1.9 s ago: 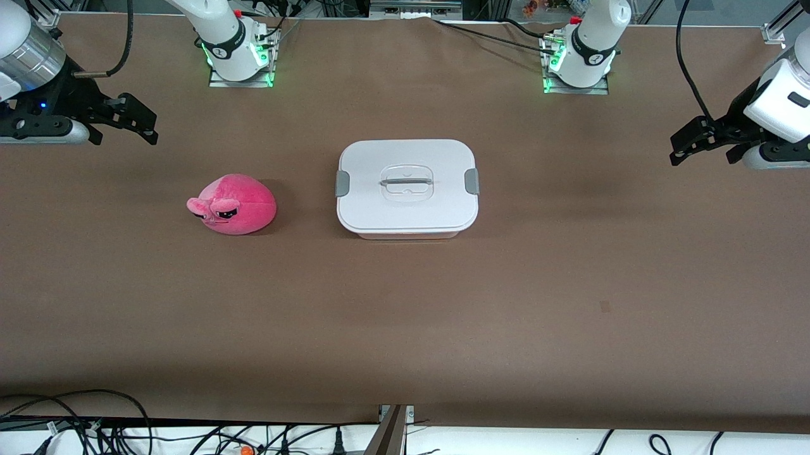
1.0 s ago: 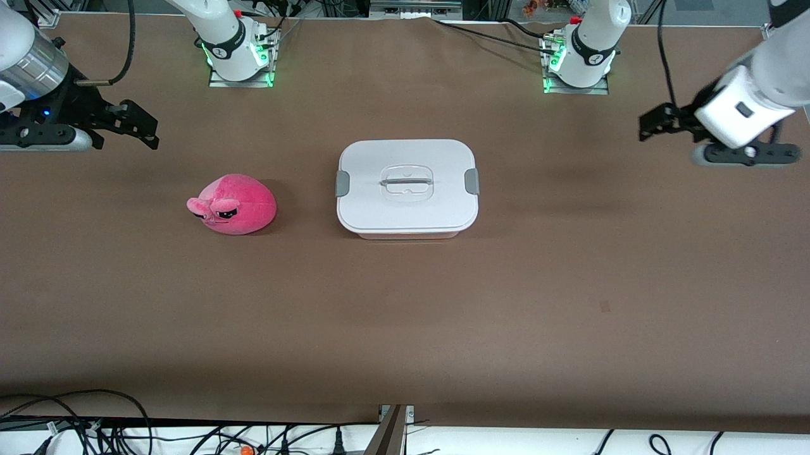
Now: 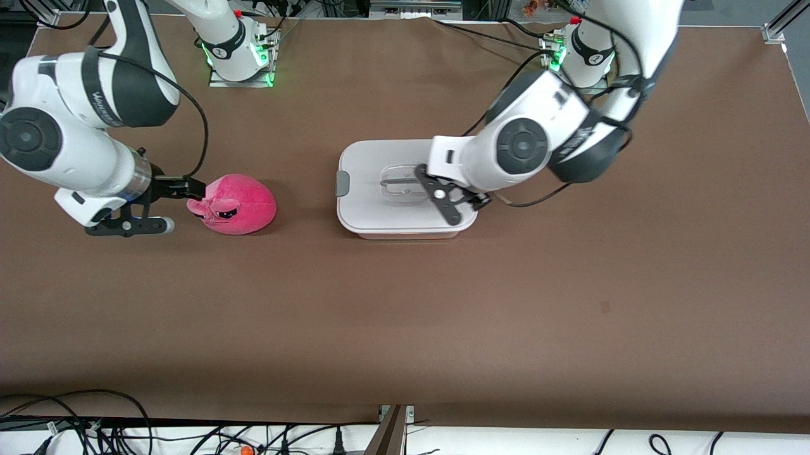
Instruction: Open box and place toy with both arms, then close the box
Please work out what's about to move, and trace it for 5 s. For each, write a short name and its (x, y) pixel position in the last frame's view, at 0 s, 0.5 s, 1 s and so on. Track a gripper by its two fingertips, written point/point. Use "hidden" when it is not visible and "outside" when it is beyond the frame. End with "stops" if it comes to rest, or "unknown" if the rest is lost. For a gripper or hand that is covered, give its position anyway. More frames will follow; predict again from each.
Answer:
pink plush toy: (234, 205) (234, 205) (234, 205) (235, 205) (233, 203) (236, 194) (279, 171) (316, 165) (346, 176) (375, 188) (395, 196)
white box lid with grey clips: (408, 186) (408, 186) (408, 186) (410, 181) (454, 173) (573, 199) (610, 194) (629, 192) stops
robot's left gripper: (442, 162)/(466, 196) (399, 164)/(410, 198) (402, 174)/(407, 192) (403, 175)/(404, 177) (442, 156)/(442, 159) (601, 194)/(601, 197) (634, 190)/(634, 193) stops
robot's right gripper: (152, 197)/(196, 196) (182, 190)/(221, 188) (197, 188)/(233, 187) (208, 194)/(229, 194) (219, 197)/(220, 197) (197, 186)/(198, 186) (235, 153)/(236, 153) (330, 138)/(330, 137) (366, 157)/(366, 156) (386, 168)/(387, 167) (397, 187)/(397, 185)

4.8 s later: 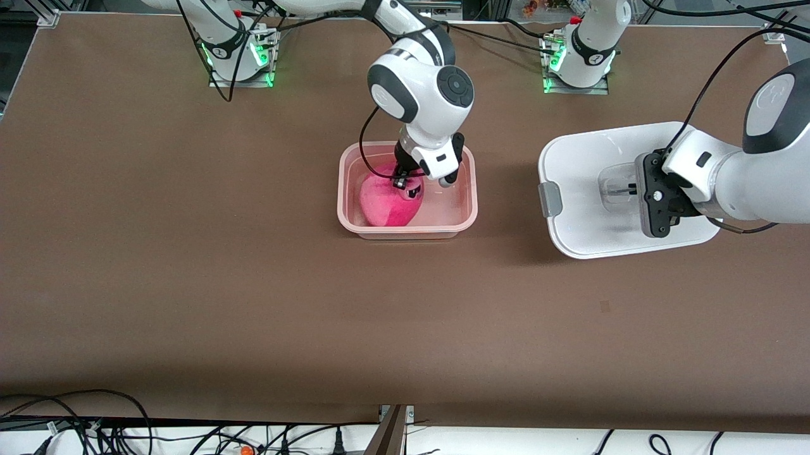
white box lid with grey clips: (629, 190) (627, 188) (594, 185) (536, 178) (426, 169) (406, 181) stops
robot's left gripper: (635, 188)/(635, 191) (632, 186)/(633, 190) (622, 191)/(622, 194) (530, 175)/(530, 178) (417, 158)/(417, 161) (399, 176)/(399, 178) (400, 176)/(400, 178) (402, 178)/(402, 181) (404, 180)/(404, 183) stops
robot's right gripper: (394, 179)/(394, 178) (405, 197)/(411, 183) (337, 220)/(367, 192) (226, 206)/(274, 182) (133, 179)/(186, 163) (125, 165)/(175, 156) (126, 160)/(176, 154) (125, 159)/(175, 154) (101, 160)/(153, 160) stops

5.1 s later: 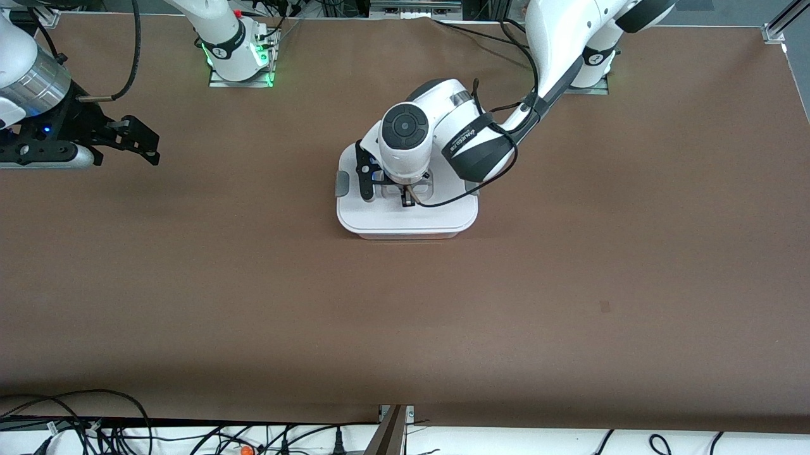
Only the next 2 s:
robot's left gripper: (404, 182)/(406, 191) (436, 137)/(457, 171) (594, 153)/(647, 178) (674, 185)/(731, 195) (670, 163)/(720, 163)
robot's right gripper: (103, 161)/(155, 161) (101, 160)/(152, 160) (100, 158)/(151, 158) (98, 140)/(146, 142) (111, 153)/(162, 153)

